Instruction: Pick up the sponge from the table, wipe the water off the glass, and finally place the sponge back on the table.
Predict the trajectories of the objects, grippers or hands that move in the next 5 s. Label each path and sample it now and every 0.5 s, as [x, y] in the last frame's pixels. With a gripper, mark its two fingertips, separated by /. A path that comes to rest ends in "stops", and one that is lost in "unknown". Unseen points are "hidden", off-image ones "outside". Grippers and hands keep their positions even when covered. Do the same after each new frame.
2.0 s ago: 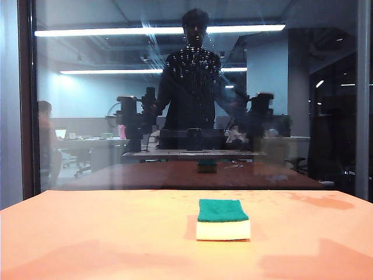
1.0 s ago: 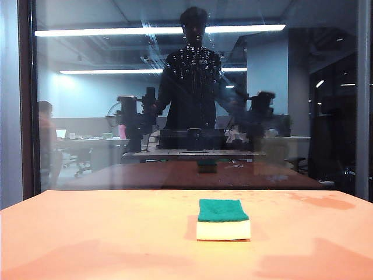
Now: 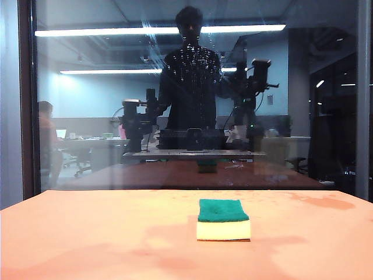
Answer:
green and yellow sponge: [223, 219] [223, 219] [223, 219] [223, 219] [223, 219] [223, 219] [222, 220] [223, 219] [223, 216] [207, 168] [201, 122]
robot's left gripper: outside outside [1, 131]/[1, 131] [3, 133]/[3, 133] [2, 138]/[2, 138] [2, 138]/[2, 138] [2, 138]/[2, 138] [2, 138]/[2, 138] [2, 138]/[2, 138] [2, 138]/[2, 138] [2, 130]/[2, 130]
robot's right gripper: outside [329, 35]/[354, 60] [275, 93]/[308, 122] [256, 146]/[294, 176] [225, 163]/[262, 192] [210, 192]/[249, 219] [215, 211]/[238, 226] [223, 216]/[232, 221] [224, 212]/[227, 213] [207, 165]/[209, 166] [197, 112]/[199, 113]

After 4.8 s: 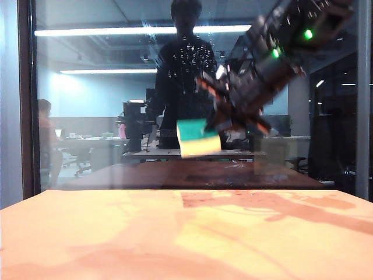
green and yellow sponge: [198, 138] [205, 102] [213, 67] [220, 35] [220, 25] [216, 57] [219, 82] [227, 73] [225, 9] [209, 40] [200, 73]
robot's left gripper: [2, 134]/[2, 134] [2, 129]/[2, 129] [2, 129]/[2, 129] [2, 129]/[2, 129] [2, 128]/[2, 128] [2, 128]/[2, 128] [2, 127]/[2, 127] [2, 127]/[2, 127] [2, 127]/[2, 127] [2, 128]/[2, 128] [2, 124]/[2, 124]
robot's right gripper: [199, 132]/[201, 133] [201, 94]/[203, 95] [210, 63]/[212, 63] [221, 24]/[223, 25] [219, 16]/[221, 16] [215, 49]/[217, 49] [224, 98]/[225, 98] [227, 62]/[228, 62] outside [205, 35]/[207, 35] [199, 84]/[201, 85]

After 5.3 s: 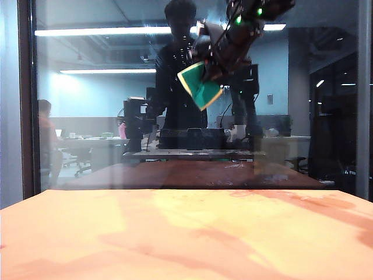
green and yellow sponge: [200, 85] [202, 30] [202, 17] [185, 67] [188, 85] [187, 52] [188, 38] [179, 71] [180, 89] [200, 54] [226, 22]
robot's left gripper: [2, 116]/[2, 116] [2, 104]/[2, 104] stops
robot's right gripper: [199, 78]/[201, 78] [202, 12]/[204, 12] [204, 5]/[206, 5] [185, 70]/[187, 70] [187, 83]/[189, 83] [193, 10]/[195, 11] [190, 20]/[192, 20] [176, 73]/[177, 73] [178, 85]/[180, 85] [203, 32]/[205, 32] [225, 11]/[227, 11]

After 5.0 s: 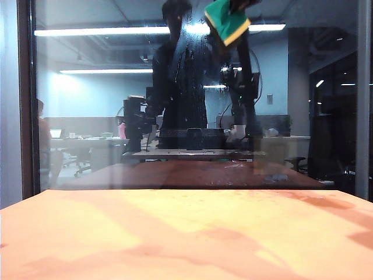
green and yellow sponge: [227, 20] [245, 1] [259, 0] hidden hidden hidden hidden hidden hidden hidden hidden
robot's right gripper: [226, 9]/[228, 9] outside outside outside outside outside outside outside outside outside outside

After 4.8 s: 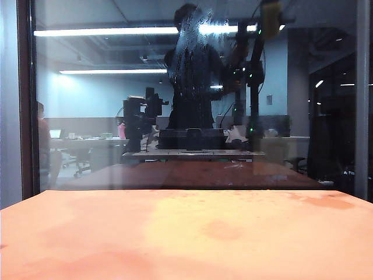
green and yellow sponge: hidden hidden hidden [341, 48] [313, 97] [269, 140] [235, 163] [225, 168] [211, 206] stops
robot's right gripper: outside outside outside [348, 35]/[350, 36] [315, 83]/[317, 84] [266, 127]/[268, 128] [235, 166]/[238, 167] [225, 156]/[228, 158] [220, 153]/[233, 160] [229, 153]/[230, 154] [253, 117]/[255, 117]

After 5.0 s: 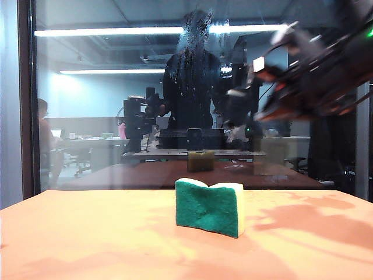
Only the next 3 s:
robot's left gripper: [2, 106]/[2, 106] [2, 106]/[2, 106] outside outside outside stops
robot's right gripper: [256, 115]/[258, 116] [316, 80]/[318, 81] outside outside outside outside outside

